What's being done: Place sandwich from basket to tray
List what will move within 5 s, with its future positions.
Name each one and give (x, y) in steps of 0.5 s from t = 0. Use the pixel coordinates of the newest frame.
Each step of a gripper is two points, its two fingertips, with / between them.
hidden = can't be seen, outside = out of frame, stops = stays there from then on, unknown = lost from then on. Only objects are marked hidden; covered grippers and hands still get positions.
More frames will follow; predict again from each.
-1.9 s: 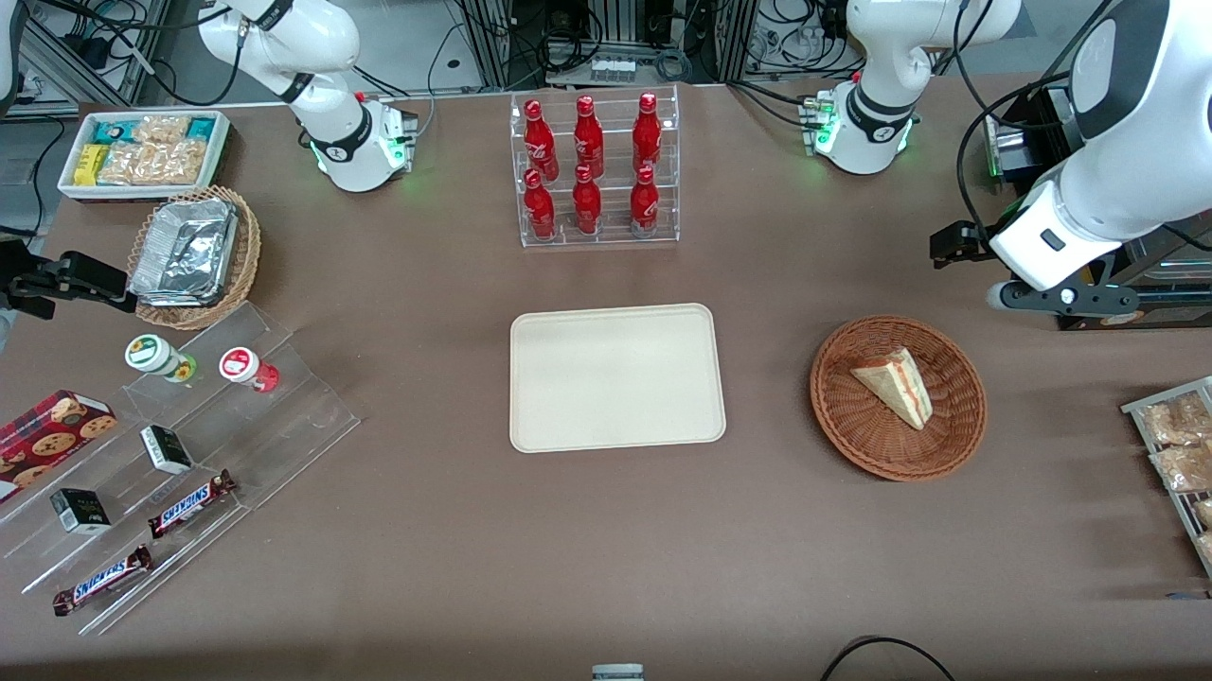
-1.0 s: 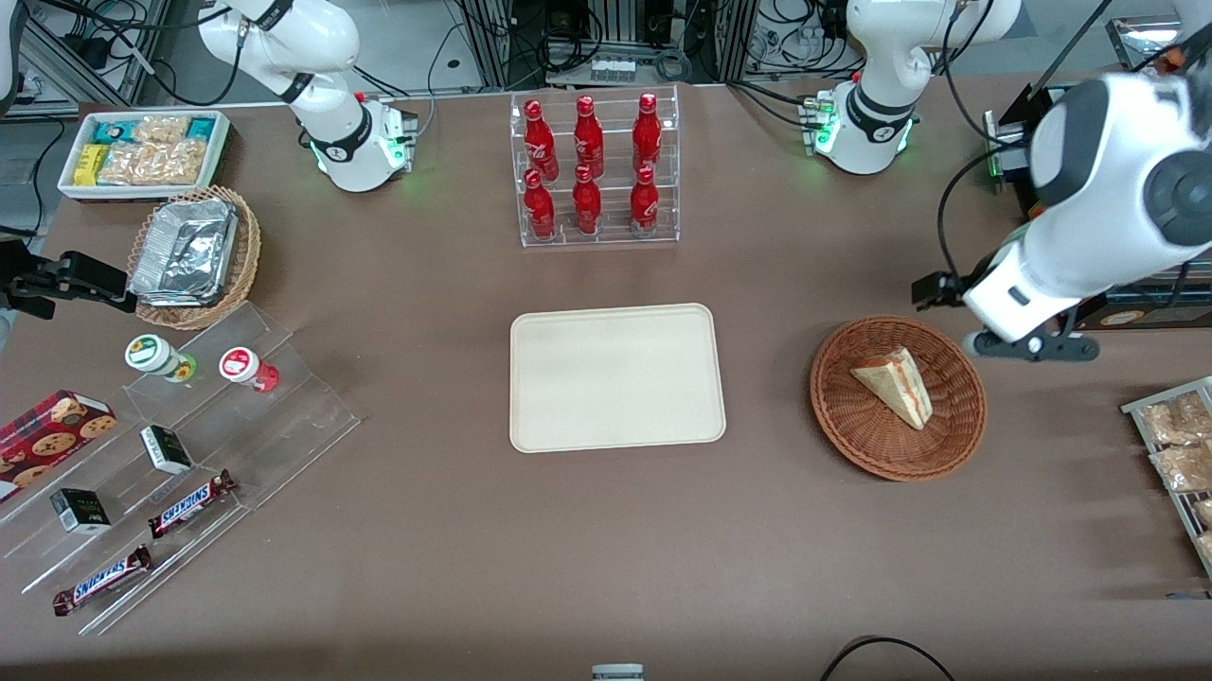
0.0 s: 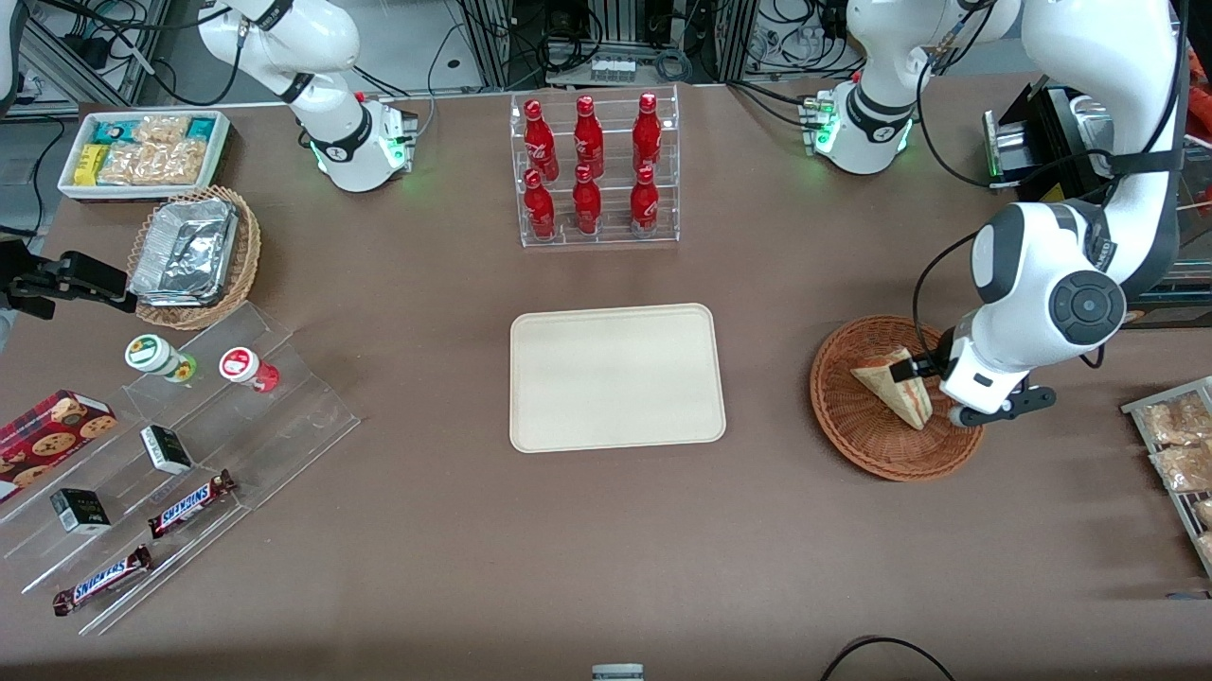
triangular sandwich: (896, 386) (896, 386) (896, 386) (896, 386) (896, 386) (896, 386) (896, 386) (866, 376) (811, 369) (738, 367) (665, 368)
gripper: (900, 373)/(954, 359) (901, 383)/(943, 351) (896, 385)/(934, 350) (890, 385)/(926, 350) (884, 386)/(919, 352) (886, 381)/(908, 358) (891, 375)/(901, 366) (869, 365)/(875, 360) (822, 343)/(830, 339) (731, 332)/(740, 330) (655, 339)/(664, 337)

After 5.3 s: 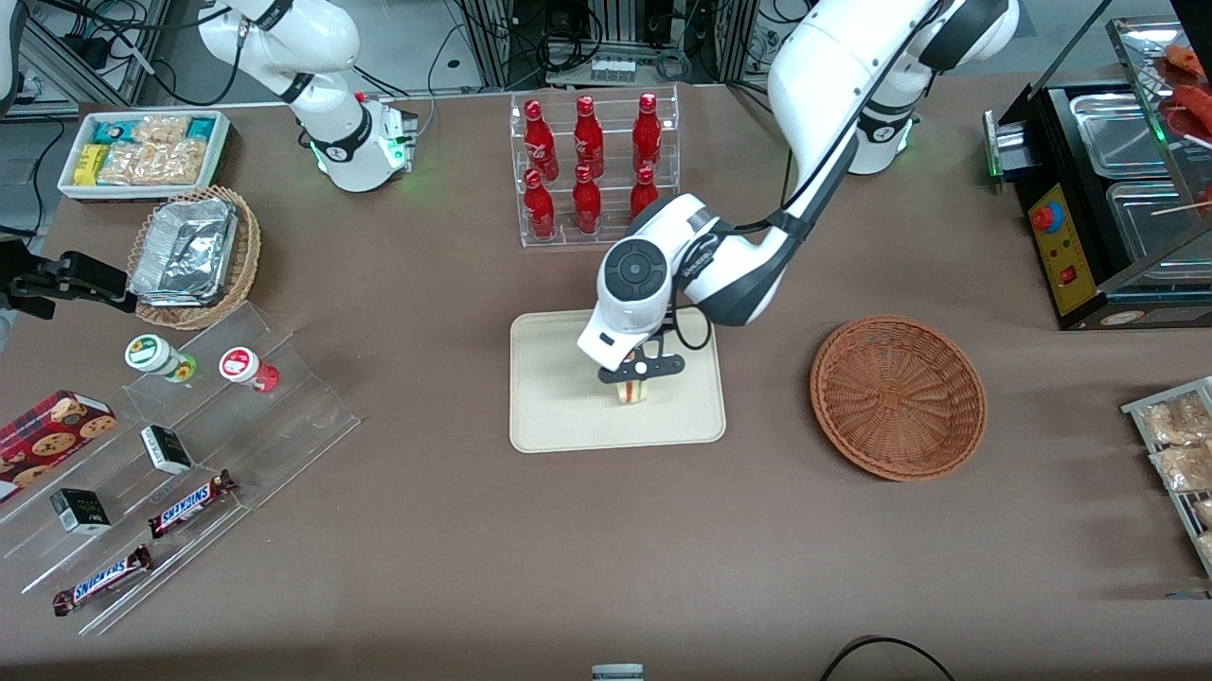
gripper: (627, 341)/(635, 340) (621, 355)/(629, 354) (620, 360)/(628, 358) (618, 362)/(628, 360) (597, 368)/(640, 358) (598, 361)/(652, 347) (668, 363)/(728, 358) (766, 370)/(830, 365) (846, 357)/(913, 356) (887, 323)/(955, 323) (925, 260)/(997, 261)

